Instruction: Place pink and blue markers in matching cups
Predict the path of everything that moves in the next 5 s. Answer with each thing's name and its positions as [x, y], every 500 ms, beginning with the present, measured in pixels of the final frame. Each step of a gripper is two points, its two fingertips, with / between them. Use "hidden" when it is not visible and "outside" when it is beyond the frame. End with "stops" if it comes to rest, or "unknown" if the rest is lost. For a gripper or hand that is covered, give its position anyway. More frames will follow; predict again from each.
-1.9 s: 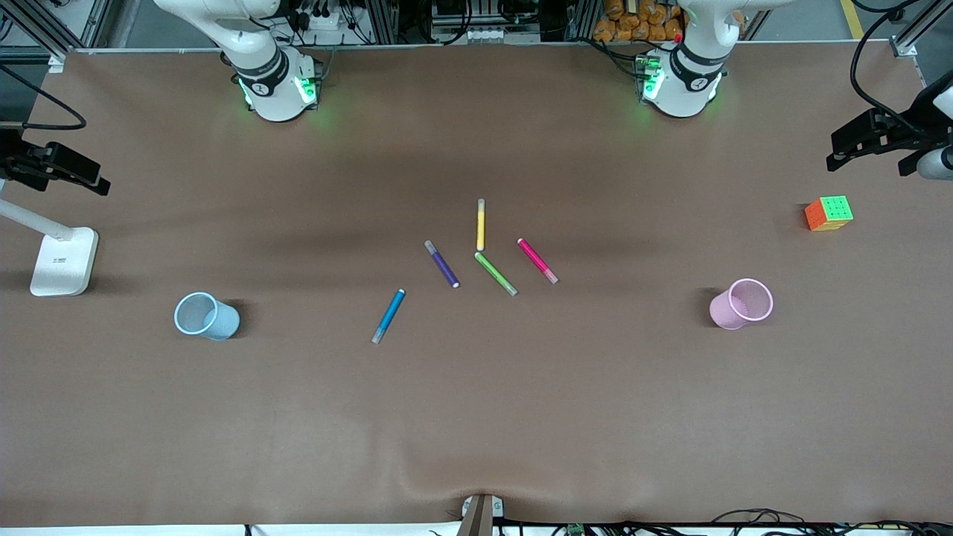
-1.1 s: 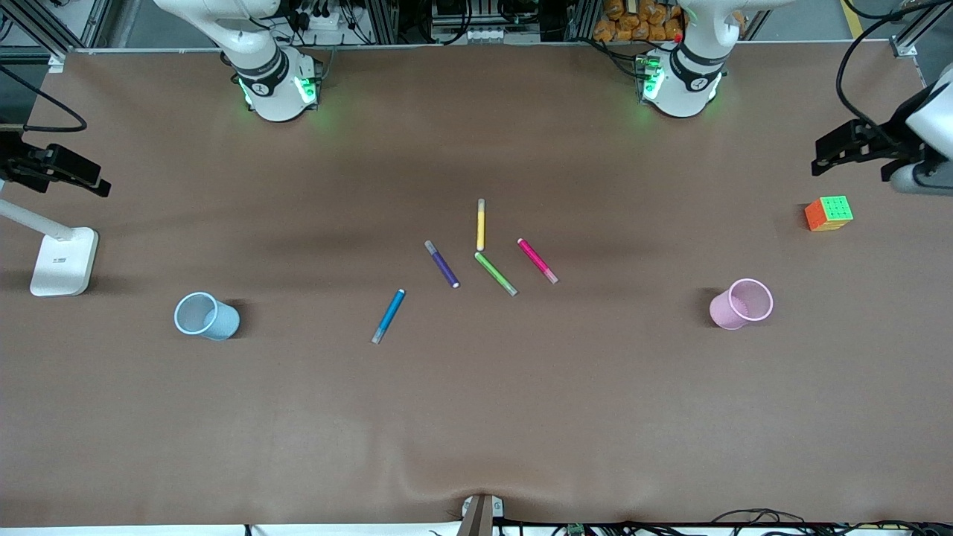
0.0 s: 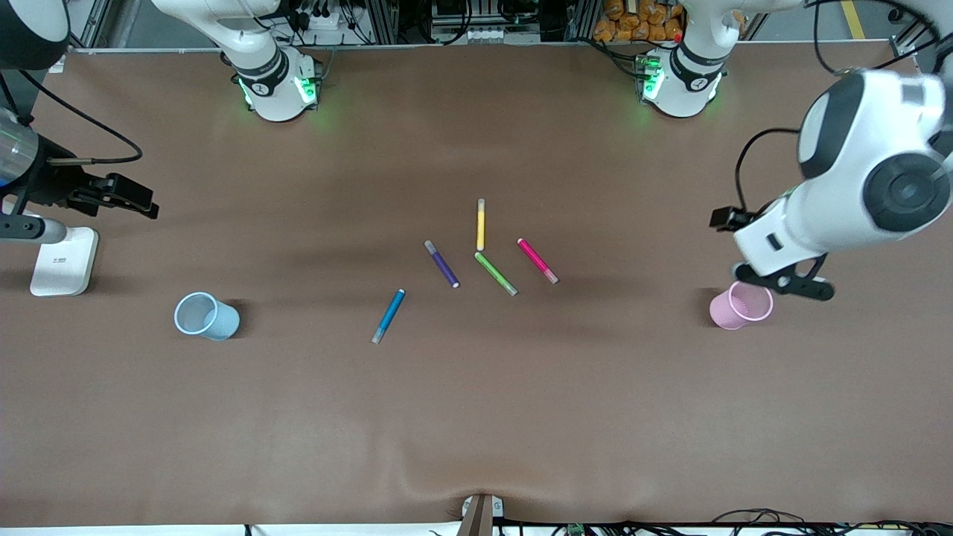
robot's left gripper: [723, 230]/[778, 242] [678, 245]/[729, 246] [624, 258]/[670, 243] [573, 261]/[613, 241] [552, 271]/[582, 249] [549, 287]/[574, 268] [541, 290]/[564, 271] [538, 285]/[559, 268] [543, 281]/[554, 273] stops
robot's right gripper: [99, 211]/[155, 213] [130, 219]/[185, 219] [182, 234]/[235, 234] [231, 260]/[281, 260] [307, 294]/[352, 297] [356, 317]/[396, 322] [357, 324]/[395, 333] stops

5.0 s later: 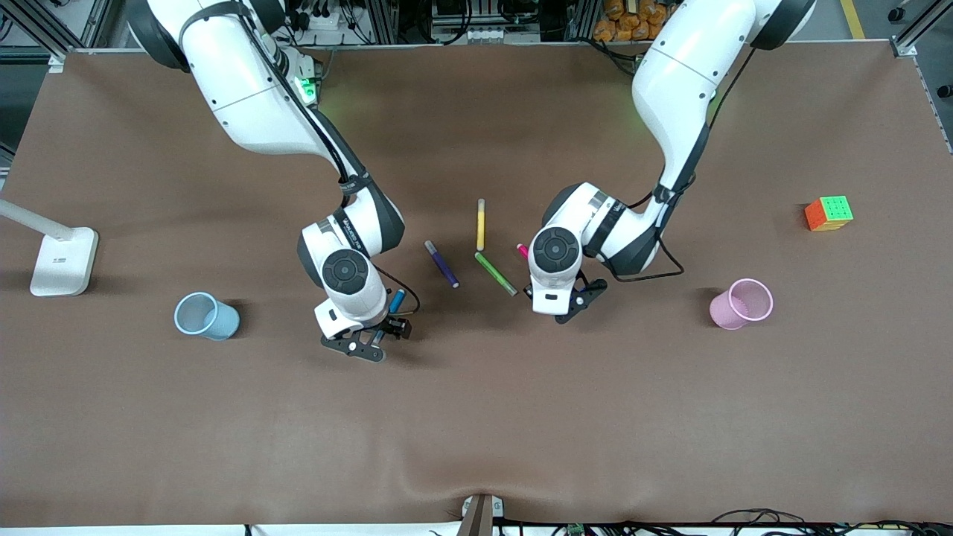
blue marker: [389, 316] [361, 320] [333, 324] [283, 321] [228, 317] [208, 314] [193, 309] [193, 306] [197, 309] stops
robot's left gripper: [549, 283]/[555, 279] [604, 299]/[610, 294] [681, 314]/[688, 310] [729, 321]/[737, 317] [771, 326]/[779, 322] [780, 332]/[787, 328] [772, 333]/[779, 328] [760, 335]/[780, 320] [737, 342]/[775, 314] [733, 355]/[780, 331] [742, 360]/[797, 344]
robot's right gripper: [362, 325]/[397, 335] [377, 331]/[384, 334] [337, 346]/[345, 347] [267, 332]/[276, 329] [237, 323]/[244, 317] [212, 324]/[218, 317] [206, 321]/[210, 312] [199, 313]/[203, 305] [211, 315]/[214, 307] [207, 323]/[216, 305] [182, 330]/[206, 291]

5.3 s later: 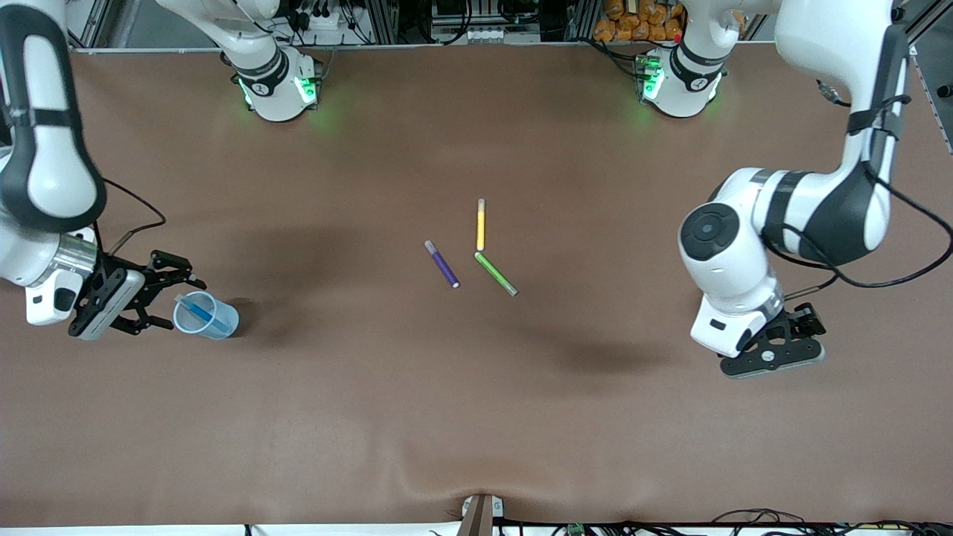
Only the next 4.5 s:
robot's left gripper: [750, 359]/[807, 345] [754, 337]/[817, 329] [752, 286]/[816, 281] [783, 218]/[845, 215] [800, 157]/[865, 154] [803, 169]/[869, 171] [802, 170]/[868, 171] [806, 175]/[871, 174] [802, 180]/[867, 180] unknown
robot's right gripper: [173, 324]/[204, 287] [161, 293]/[203, 265] [120, 252]/[171, 236] [96, 210]/[152, 207] [48, 184]/[106, 185] [47, 184]/[106, 184] [50, 184]/[108, 184] [54, 185]/[112, 184] [69, 181]/[126, 179] unknown

